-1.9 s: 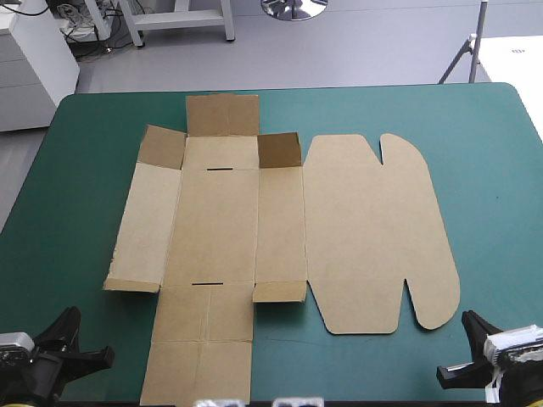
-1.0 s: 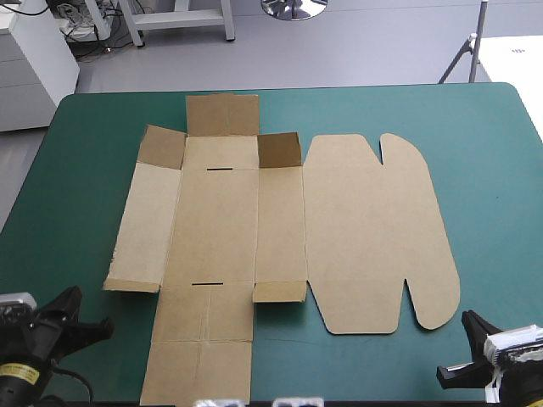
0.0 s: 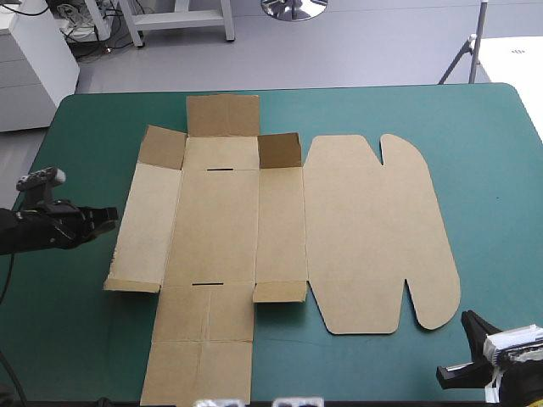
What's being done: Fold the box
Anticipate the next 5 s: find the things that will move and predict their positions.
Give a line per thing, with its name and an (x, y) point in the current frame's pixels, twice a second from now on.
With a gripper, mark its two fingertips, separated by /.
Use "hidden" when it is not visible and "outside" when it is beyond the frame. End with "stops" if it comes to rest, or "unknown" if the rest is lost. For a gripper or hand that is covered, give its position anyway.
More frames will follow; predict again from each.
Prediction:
brown cardboard box: (277, 239) (277, 239) (277, 239) (277, 239) (277, 239) (275, 238) (262, 235) (259, 237) (274, 252) (288, 266) (292, 272)
left gripper: (115, 225)/(116, 213) (116, 228)/(112, 207) (118, 231)/(112, 204) (126, 234)/(128, 216) (134, 237)/(145, 229) (147, 234)/(160, 232) (156, 204)/(166, 203) (174, 183)/(181, 182) (210, 182)/(215, 175) (247, 180)/(248, 169) (254, 186)/(254, 175)
right gripper: (466, 312)/(439, 374) (466, 312)/(439, 374) (466, 312)/(439, 374) (466, 312)/(439, 374) (466, 312)/(439, 374) (464, 311)/(438, 372) (456, 306)/(433, 360) (448, 299)/(427, 349) (439, 292)/(420, 337) (431, 284)/(413, 325) (428, 271)/(412, 308)

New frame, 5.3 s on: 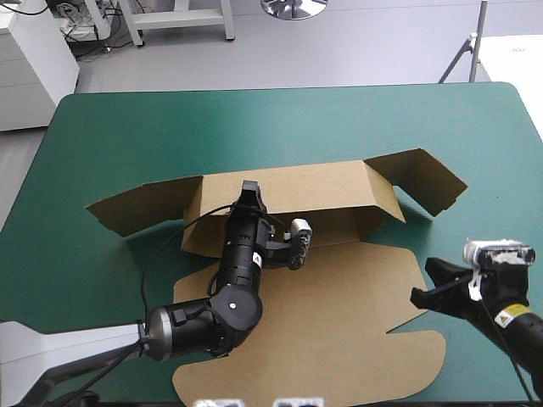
left gripper: (251, 192)/(251, 183) (251, 192)/(251, 183) (251, 191)/(251, 183) (252, 189)/(252, 180) (250, 181)/(250, 172) (248, 172)/(248, 162) (246, 165)/(246, 155) (244, 164)/(244, 153) (244, 164)/(244, 154) (248, 166)/(248, 156) (250, 166)/(250, 156)
right gripper: (428, 259)/(412, 296) (402, 182)/(389, 200) (379, 122)/(370, 126) (382, 149)/(374, 151) (394, 173)/(387, 171) (401, 176)/(395, 173) (397, 191)/(391, 187) (386, 212)/(387, 215) (373, 226)/(380, 235) (366, 230)/(372, 239) (352, 229)/(362, 242)

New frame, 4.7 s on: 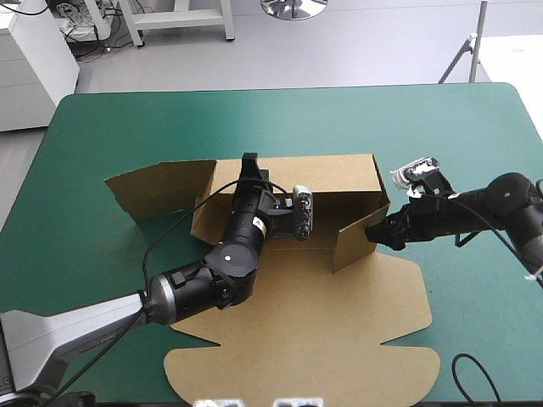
brown cardboard box: (283, 276) (282, 273) (275, 272) (275, 272) (277, 269) (280, 267) (283, 266) (286, 267) (289, 267) (294, 270) (296, 270)
left gripper: (250, 166)/(250, 156) (250, 165)/(250, 155) (248, 162)/(248, 152) (247, 162)/(247, 152) (249, 161)/(249, 151) (251, 160)/(251, 150) (250, 160)/(250, 150) (250, 161)/(250, 151) (251, 161)/(251, 151) (259, 163)/(259, 153) (263, 164)/(263, 153)
right gripper: (366, 230)/(371, 239) (342, 228)/(356, 245) (341, 217)/(346, 241) (341, 218)/(346, 242) (342, 210)/(345, 235) (344, 203)/(345, 228) (346, 198)/(345, 226) (347, 197)/(346, 225) (348, 195)/(346, 224) (349, 193)/(345, 220) (351, 191)/(344, 218)

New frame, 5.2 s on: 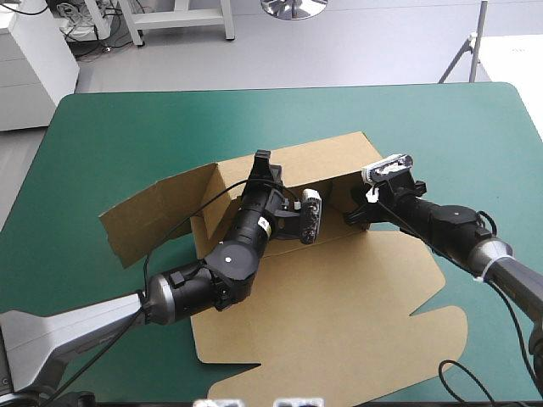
brown cardboard box: (296, 270) (295, 271) (295, 267) (290, 264) (289, 267) (288, 269) (288, 270) (288, 271) (296, 275) (304, 281) (304, 277)
left gripper: (263, 165)/(264, 153) (265, 180)/(269, 155) (274, 189)/(289, 160) (287, 203)/(307, 184) (242, 191)/(283, 225) (197, 180)/(258, 266) (142, 173)/(181, 246) (90, 168)/(96, 207) (94, 161)/(96, 202) (112, 161)/(107, 206) (117, 164)/(111, 208)
right gripper: (351, 191)/(344, 218) (351, 190)/(343, 217) (352, 180)/(341, 204) (355, 177)/(343, 200) (354, 180)/(342, 202) (354, 184)/(341, 203) (354, 185)/(340, 204) (355, 186)/(341, 204) (363, 190)/(349, 201) (371, 195)/(357, 201) (364, 192)/(349, 193)

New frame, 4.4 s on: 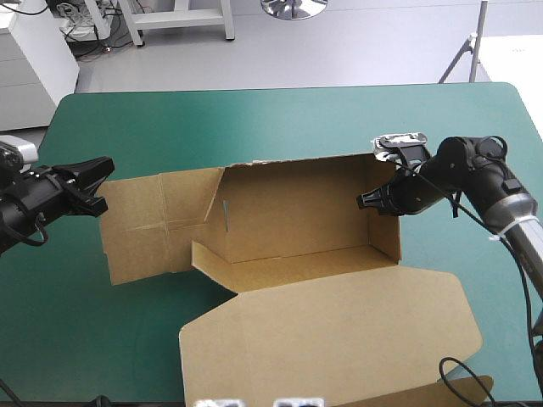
brown cardboard box: (304, 282) (304, 278) (304, 274) (305, 273) (305, 273) (305, 273) (305, 273) (303, 275) (334, 257) (366, 240) (323, 233)
left gripper: (111, 160)/(106, 205) (117, 163)/(111, 208) (122, 166)/(115, 210) (122, 168)/(116, 211) (124, 170)/(117, 213) (134, 173)/(123, 218) (134, 173)/(123, 218) (133, 171)/(123, 217) (123, 166)/(117, 202) (112, 161)/(112, 187) (114, 180)/(115, 193)
right gripper: (372, 196)/(358, 202) (365, 192)/(350, 194) (358, 188)/(342, 186) (354, 188)/(339, 185) (351, 176)/(336, 166) (359, 186)/(347, 170) (356, 201)/(342, 181) (358, 203)/(338, 186) (401, 187)/(379, 183) (444, 171)/(422, 180) (432, 163)/(414, 182)

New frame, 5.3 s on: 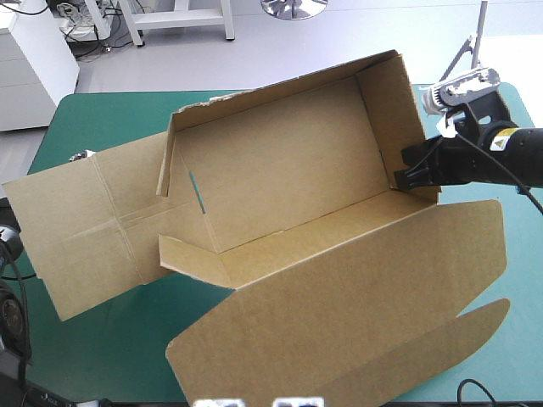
brown cardboard box: (277, 234) (285, 206) (310, 211) (324, 213) (328, 214) (331, 219) (333, 224) (336, 229) (340, 230) (344, 232) (348, 232)
left gripper: (121, 191)/(123, 202) (127, 186)/(129, 196) (166, 178)/(167, 187) (196, 173)/(197, 182) (214, 161)/(212, 169) (223, 156)/(221, 164) (229, 153)/(228, 161) (236, 150)/(235, 158) (239, 151)/(239, 158) (242, 151)/(242, 159) (248, 158)/(248, 165)
right gripper: (406, 159)/(395, 180) (391, 140)/(377, 150) (384, 139)/(371, 145) (383, 139)/(370, 144) (383, 140)/(370, 145) (384, 142)/(371, 147) (385, 145)/(372, 150) (386, 148)/(373, 153) stops

